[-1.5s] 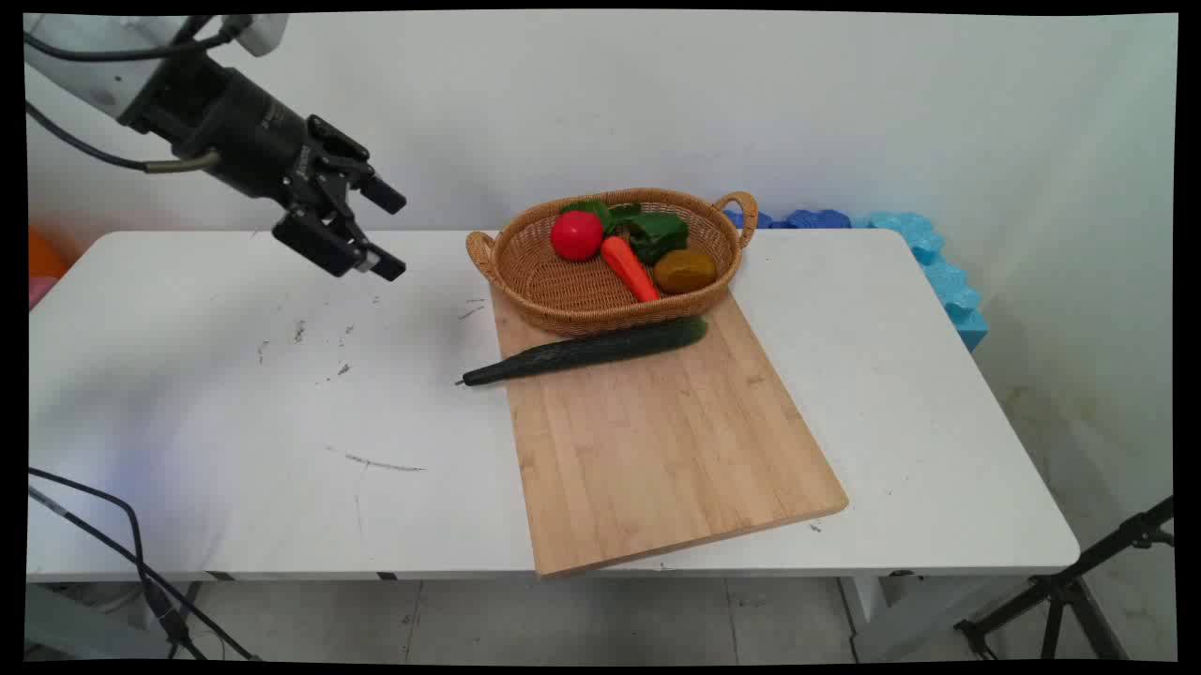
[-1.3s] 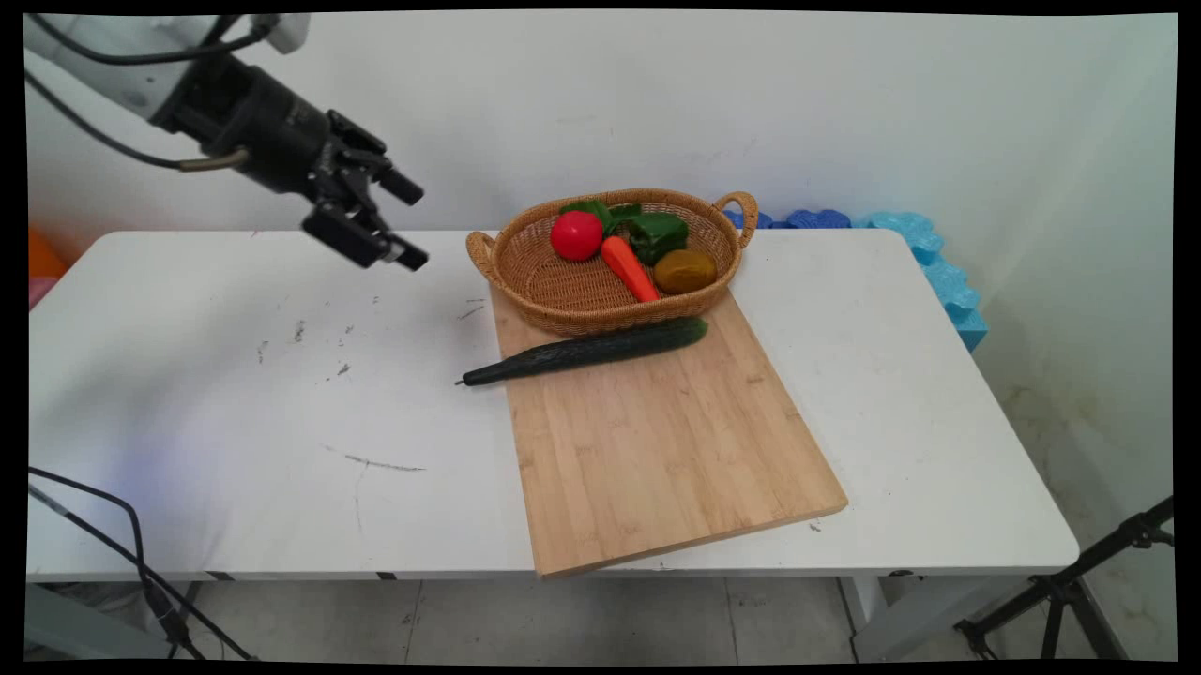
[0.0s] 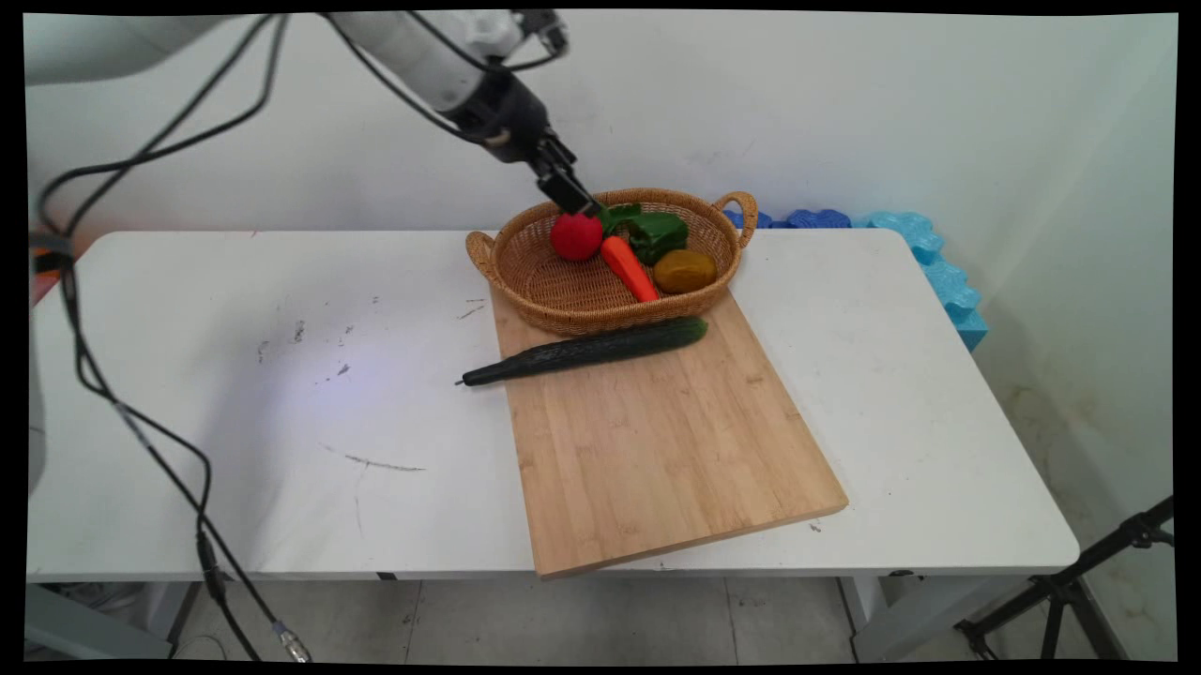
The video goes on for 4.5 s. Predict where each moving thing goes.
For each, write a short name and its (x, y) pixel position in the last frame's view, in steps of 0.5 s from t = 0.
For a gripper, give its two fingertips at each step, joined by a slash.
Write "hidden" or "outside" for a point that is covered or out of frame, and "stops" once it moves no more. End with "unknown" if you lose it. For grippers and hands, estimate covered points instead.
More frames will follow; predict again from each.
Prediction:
brown kiwi fruit: (685, 272) (685, 272) (685, 272) (685, 272) (684, 270) (685, 266) (688, 263) (685, 284) (676, 349) (676, 386)
black robot gripper: (578, 210)/(599, 208) (632, 245)/(650, 240) (676, 273)/(682, 256) (695, 284)/(692, 256) (699, 281)/(694, 254) (704, 275)/(698, 251) (714, 270)/(707, 245) (713, 291)/(706, 265) (697, 360)/(691, 331) (694, 399)/(689, 369)

